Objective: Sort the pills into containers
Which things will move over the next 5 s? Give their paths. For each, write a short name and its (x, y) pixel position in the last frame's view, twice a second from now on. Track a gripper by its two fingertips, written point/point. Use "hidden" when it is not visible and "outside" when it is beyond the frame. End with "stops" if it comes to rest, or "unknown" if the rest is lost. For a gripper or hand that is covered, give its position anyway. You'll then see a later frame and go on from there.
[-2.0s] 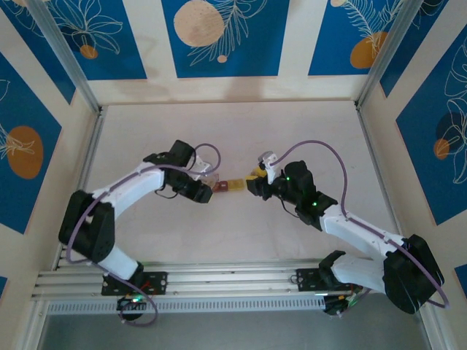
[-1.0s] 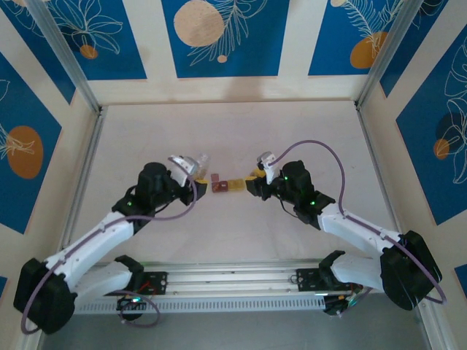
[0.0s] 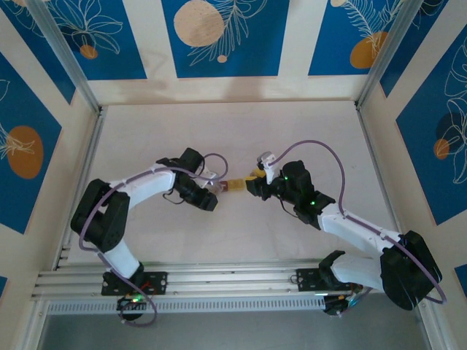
robot's left gripper: (205, 205)/(214, 208) (203, 201)/(212, 205) (202, 200)/(211, 204) (201, 199)/(210, 203) (200, 198)/(209, 202) stops

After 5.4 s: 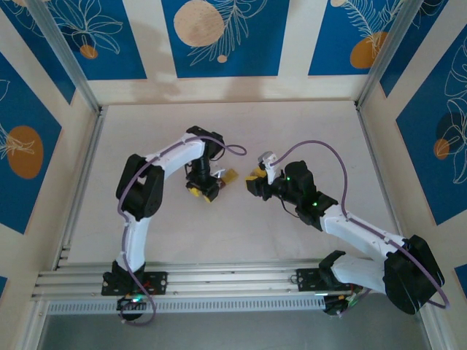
clear pill bottle with gold cap: (209, 182) (209, 182) (209, 182) (209, 183) (209, 183) (209, 183) (209, 183) (209, 184) (209, 183) (209, 179) (208, 171)

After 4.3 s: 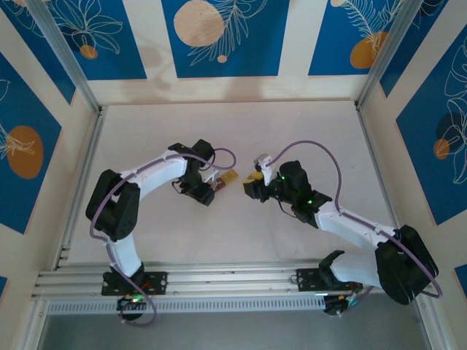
clear pill bottle with gold cap: (209, 182) (208, 174) (208, 167) (208, 170) (210, 179) (217, 187) (221, 186) (223, 185) (224, 184) (223, 178) (221, 173)
robot's left gripper: (196, 197)/(206, 203) (196, 196)/(206, 201) (200, 180)/(210, 186) (212, 165)/(220, 177) (218, 172)/(224, 188) (226, 181)/(229, 197) (231, 182)/(233, 198) (232, 183)/(233, 199) (234, 183)/(235, 199) (234, 181)/(235, 197) (225, 165)/(232, 179)
robot's right gripper: (243, 182)/(250, 176) (243, 182)/(249, 176) (242, 178)/(249, 172) (239, 158)/(245, 148) (222, 185)/(222, 170) (215, 190)/(214, 175) (224, 190)/(222, 175) (226, 188)/(224, 174) (226, 188)/(225, 175) (225, 188)/(224, 175) (222, 166)/(228, 158)

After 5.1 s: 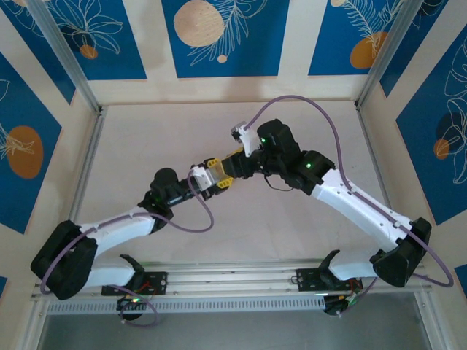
clear pill bottle with gold cap: (221, 171) (224, 172) (226, 172) (227, 174) (226, 180) (225, 184) (225, 185) (225, 185) (223, 180) (220, 174) (221, 173)
robot's left gripper: (225, 164)/(232, 177) (224, 159)/(231, 172) (227, 164)/(234, 178) (229, 166)/(236, 180) (231, 173)/(236, 188) (232, 179)/(235, 195) (232, 180)/(235, 195) (233, 180)/(235, 196) (228, 175)/(233, 190) (221, 167)/(228, 180) (223, 167)/(230, 180)
robot's right gripper: (223, 163)/(231, 157) (224, 154)/(234, 154) (224, 146)/(239, 148) (233, 139)/(250, 139) (237, 167)/(243, 151) (235, 184)/(231, 165) (233, 188)/(229, 171) (231, 190)/(228, 175) (228, 182)/(229, 171) (222, 166)/(231, 162) (222, 156)/(236, 158)

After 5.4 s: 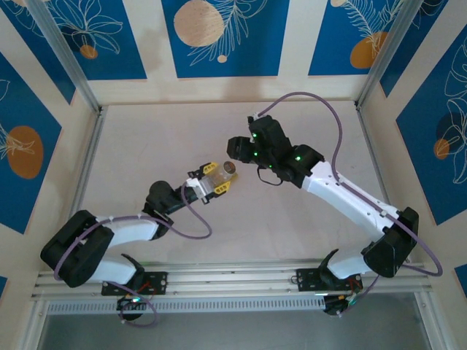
clear pill bottle with gold cap: (221, 174) (222, 180) (224, 185) (225, 187) (225, 186) (224, 180) (225, 179) (226, 183) (226, 183) (224, 178) (222, 176)
robot's left gripper: (222, 167)/(229, 180) (226, 171)/(232, 185) (230, 180)/(234, 195) (230, 181)/(234, 196) (230, 182)/(233, 196) (226, 176)/(231, 190) (226, 170)/(232, 185) (231, 176)/(235, 192) (231, 177)/(235, 192) (228, 173)/(233, 187) (225, 166)/(232, 180)
robot's right gripper: (231, 146)/(244, 147) (238, 168)/(244, 152) (235, 188)/(230, 170) (230, 195)/(224, 177) (228, 189)/(227, 178) (226, 171)/(231, 165) (232, 171)/(241, 154) (230, 191)/(229, 170) (230, 185)/(229, 173) (228, 178)/(233, 170) (222, 167)/(236, 157)

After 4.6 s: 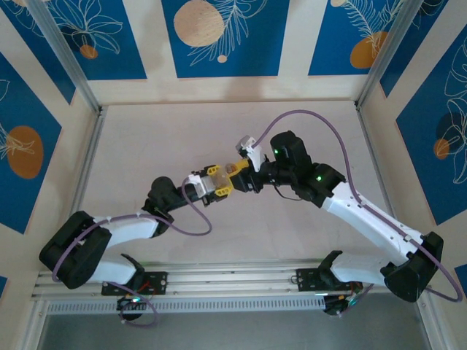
clear pill bottle with gold cap: (223, 177) (222, 175) (221, 174) (220, 174) (225, 170) (257, 147) (271, 135) (263, 139) (260, 140) hidden (260, 139)
robot's left gripper: (227, 171)/(233, 185) (225, 166)/(232, 180) (225, 166)/(232, 180) (223, 165)/(231, 178) (216, 153)/(234, 179) (202, 151)/(224, 173) (162, 157)/(189, 161) (160, 171)/(185, 169) (163, 171)/(187, 167) (172, 174)/(192, 170) (176, 178)/(194, 174)
robot's right gripper: (228, 176)/(234, 169) (220, 166)/(235, 156) (216, 172)/(232, 165) (218, 173)/(229, 170) (226, 167)/(236, 165) (260, 135)/(271, 134) (266, 130)/(277, 129) (256, 140)/(267, 138) (253, 138)/(270, 135) (229, 167)/(244, 159) (228, 177)/(241, 170)

